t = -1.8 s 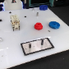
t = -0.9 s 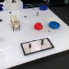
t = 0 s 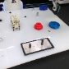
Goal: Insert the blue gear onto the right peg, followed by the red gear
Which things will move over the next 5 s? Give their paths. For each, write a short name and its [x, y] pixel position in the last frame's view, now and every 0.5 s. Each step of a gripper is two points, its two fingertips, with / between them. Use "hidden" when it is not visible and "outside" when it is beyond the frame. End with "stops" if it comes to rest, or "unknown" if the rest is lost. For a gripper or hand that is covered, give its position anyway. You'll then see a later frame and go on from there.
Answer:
blue gear: [54, 25] [54, 25] [54, 25] [54, 25] [54, 25] [54, 25] [56, 25] [58, 23] [60, 20] [57, 21] [53, 26]
robot gripper: [58, 13]/[67, 11] [58, 21]/[67, 19] [53, 26]/[66, 23] [50, 29]/[64, 27] [51, 28]/[64, 26] [50, 27]/[63, 25] [52, 27]/[62, 25] [54, 24]/[63, 23] [55, 22]/[65, 20] [51, 22]/[63, 21] [47, 28]/[59, 26]

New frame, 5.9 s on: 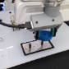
blue gear: [45, 36] [43, 39] [43, 37] [43, 38] [43, 39] [44, 39] [43, 40] [43, 43] [42, 44] stops
robot gripper: [39, 38]/[52, 35] [36, 41]/[49, 39] [37, 39]/[50, 37] [37, 41]/[50, 38] [37, 41]/[50, 39] [37, 41]/[50, 39] [37, 43]/[50, 41] [37, 46]/[49, 43] [36, 46]/[50, 43] [35, 42]/[55, 39] [35, 35]/[53, 31]

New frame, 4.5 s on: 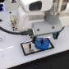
red gear: hidden hidden [38, 26] [38, 26] [38, 26] [38, 26] [39, 26] [41, 24] [42, 22] [44, 22] [45, 28]
robot gripper: [35, 42]/[55, 39] [35, 35]/[53, 31] [33, 26]/[50, 23] [31, 27]/[47, 24] [31, 29]/[46, 26] [32, 30]/[47, 27] [35, 29]/[44, 27] [37, 27]/[45, 25] [39, 25]/[47, 23] [40, 25]/[48, 24] [41, 31]/[50, 29]

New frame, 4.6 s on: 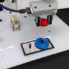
red gear: [44, 22] [46, 29] [48, 36] [47, 38] [46, 36] [45, 38] [45, 38] [45, 39] [45, 39] [45, 39] [44, 40]
robot gripper: [40, 25]/[49, 24] [41, 33]/[51, 31] [43, 39]/[53, 37] [42, 42]/[52, 39] [42, 39]/[51, 37] [41, 41]/[50, 39] [41, 41]/[50, 39] [41, 42]/[50, 40] [41, 42]/[50, 40] [41, 42]/[50, 40] [40, 43]/[49, 41]

